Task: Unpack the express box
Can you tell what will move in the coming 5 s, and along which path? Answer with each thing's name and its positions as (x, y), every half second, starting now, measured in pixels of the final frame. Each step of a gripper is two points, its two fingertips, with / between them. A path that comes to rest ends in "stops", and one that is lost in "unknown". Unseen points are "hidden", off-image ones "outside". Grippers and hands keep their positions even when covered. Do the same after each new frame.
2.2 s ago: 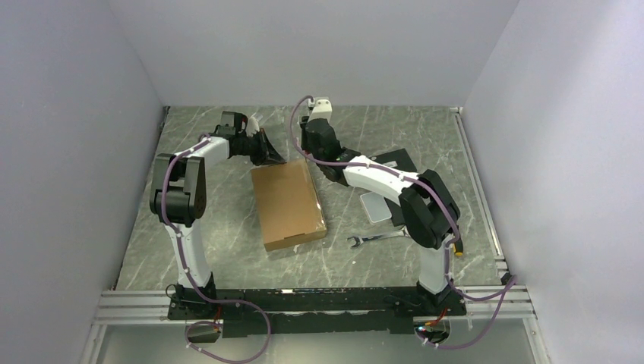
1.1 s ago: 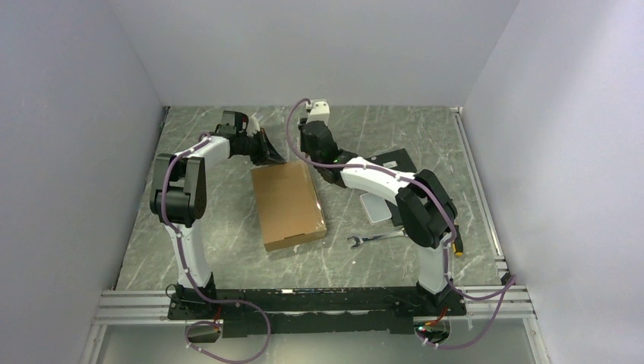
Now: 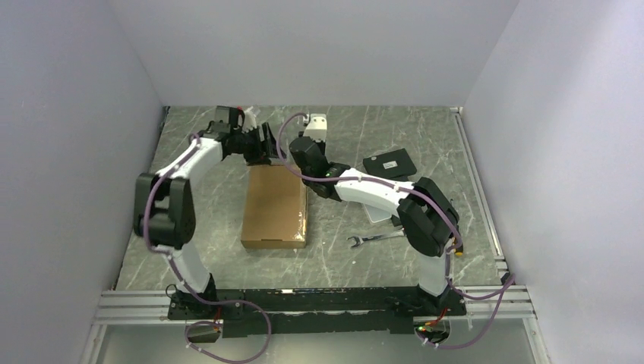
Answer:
brown cardboard box: (275, 206) (292, 197) (293, 195) (293, 192) (289, 187) (287, 182) (290, 182) (292, 182) (295, 183) stops
red and black utility knife: hidden hidden (318, 144) (316, 146) (315, 155) (317, 165) (320, 169) (321, 169) (324, 172) (325, 173) (328, 175)
robot's left gripper: (271, 162)/(285, 156) (277, 201)/(294, 211) (319, 216)/(323, 245) (315, 213)/(319, 228) (314, 206)/(318, 218) (308, 198)/(314, 208) (309, 189)/(325, 211) (290, 181)/(306, 203) (300, 191)/(315, 214) (299, 190)/(316, 210) (301, 192)/(317, 207)
robot's right gripper: (307, 145)/(313, 145) (314, 132)/(320, 131) (313, 131)/(319, 130) (313, 134)/(318, 133) (313, 144)/(318, 144) (316, 154)/(322, 154) (319, 158)/(324, 158) (320, 159)/(326, 159) (323, 161)/(328, 161) (325, 161)/(331, 161) (329, 161)/(335, 161)

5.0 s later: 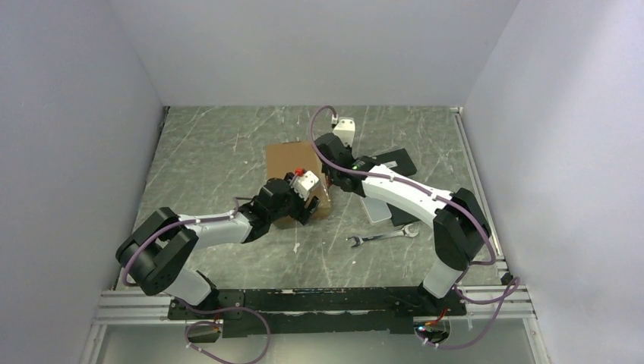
red and black utility knife: (328, 175) hidden hidden hidden hidden (359, 123) (346, 122) (340, 127) (347, 150) (347, 177) (345, 171)
robot's left gripper: (301, 192)/(317, 207) (302, 192)/(316, 202) (303, 192)/(316, 201) (301, 190)/(314, 199) (289, 192)/(306, 202) (270, 211)/(293, 210) (278, 238)/(294, 232) (288, 227)/(300, 219) (261, 220)/(276, 211) (222, 190)/(242, 175) (217, 199)/(237, 181)
robot's right gripper: (329, 161)/(335, 161) (329, 170)/(334, 170) (331, 174)/(337, 174) (330, 180)/(336, 181) (330, 169)/(336, 169) (360, 129)/(366, 131) (343, 106)/(347, 108) (335, 115)/(339, 117) (356, 134)/(359, 137) (345, 185)/(349, 188) (361, 153)/(367, 154)

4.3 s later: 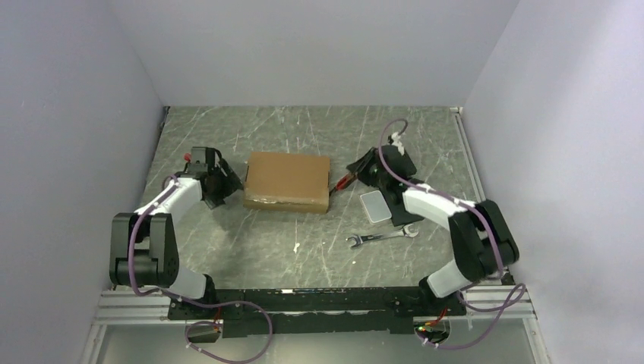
brown cardboard box: (288, 182) (289, 186) (289, 189) (286, 192) (288, 193) (292, 193) stops
red and black utility knife: (348, 179) (346, 173) (343, 167) (341, 172) (315, 178) (288, 183) (278, 188) (277, 189) (277, 192) (279, 195) (282, 199)
robot's left gripper: (226, 201)/(243, 188) (205, 198)/(228, 180) (239, 206)/(252, 184) (241, 200)/(253, 181) (243, 195)/(258, 183) (252, 193)/(266, 184) stops
robot's right gripper: (348, 167)/(351, 170) (365, 174)/(369, 176) (345, 141)/(350, 141) (333, 170)/(338, 169) (317, 154)/(322, 152) (266, 184)/(270, 179) (266, 178)/(270, 174) (264, 180)/(268, 176) (264, 183)/(269, 179) (265, 187)/(270, 183) (269, 188)/(273, 184)

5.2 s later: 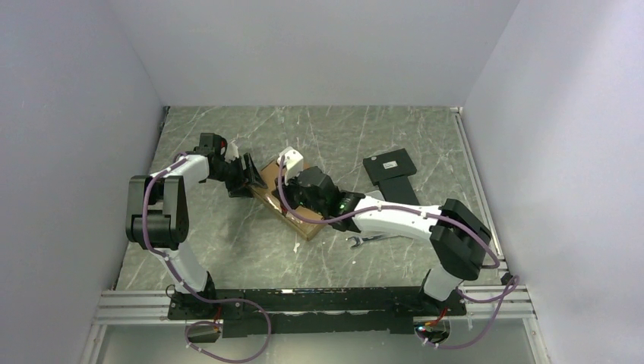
red and black utility knife: (285, 201) (296, 212) (304, 219) (308, 222) hidden hidden hidden (351, 194) (351, 175) (348, 160) (345, 165)
robot's left gripper: (253, 195)/(266, 186) (254, 195)/(267, 187) (254, 195)/(267, 187) (254, 195)/(267, 187) (254, 195)/(268, 186) (240, 185)/(260, 177) (238, 191)/(255, 181) (266, 227)/(277, 210) (274, 226)/(286, 209) (268, 219)/(283, 204) (255, 213)/(274, 202)
robot's right gripper: (273, 192)/(278, 188) (282, 205)/(287, 201) (292, 212)/(297, 208) (297, 211)/(302, 207) (283, 194)/(288, 190) (293, 182)/(299, 179) (340, 180)/(346, 177) (344, 174)/(350, 172) (346, 163)/(352, 161) (345, 151)/(349, 149) (338, 162)/(347, 156)

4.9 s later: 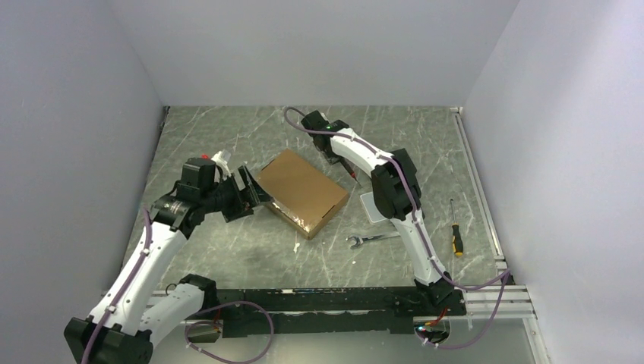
robot's left gripper: (254, 210)/(273, 199) (266, 227)/(281, 210) (275, 229)/(286, 210) (277, 232)/(288, 213) (280, 229)/(290, 210) (283, 221)/(294, 203) (285, 206)/(293, 195) (270, 203)/(286, 193) (271, 205)/(291, 195) (265, 202)/(287, 194) (246, 196)/(271, 192)
robot's right gripper: (340, 160)/(347, 156) (328, 157)/(349, 148) (322, 175)/(335, 176) (324, 175)/(329, 176) (327, 176)/(330, 177) (331, 174)/(333, 175) (330, 180)/(333, 182) (315, 215)/(321, 218) (316, 214)/(325, 215) (330, 201)/(342, 201) (339, 140)/(361, 135)

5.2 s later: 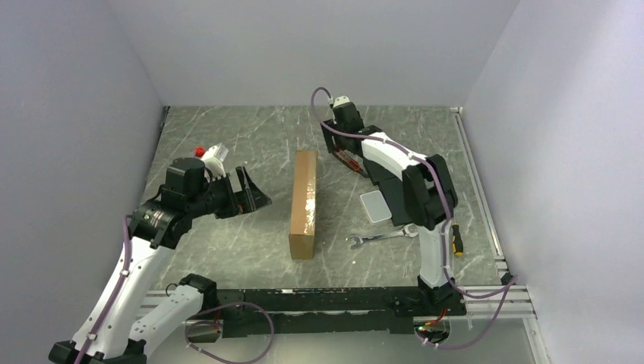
red and black utility knife: (349, 162) (349, 162) (343, 145) (368, 109) (337, 149) (328, 159) (323, 159) (319, 159) (322, 165) (325, 170) (329, 167)
robot's left gripper: (247, 206)/(270, 200) (254, 214)/(275, 207) (258, 212)/(278, 204) (286, 183)/(297, 173) (301, 155)/(318, 160) (312, 162)/(326, 164) (326, 169)/(328, 169) (317, 167)/(319, 167) (319, 176)/(320, 175) (320, 180)/(320, 180) (300, 178)/(313, 180)
robot's right gripper: (333, 144)/(354, 138) (333, 159)/(349, 156) (338, 143)/(347, 142) (364, 101)/(370, 105) (337, 138)/(342, 144) (328, 148)/(333, 155) (329, 150)/(334, 156) (336, 138)/(352, 145) (321, 165)/(326, 160) (313, 166)/(315, 164) (339, 165)/(343, 165)

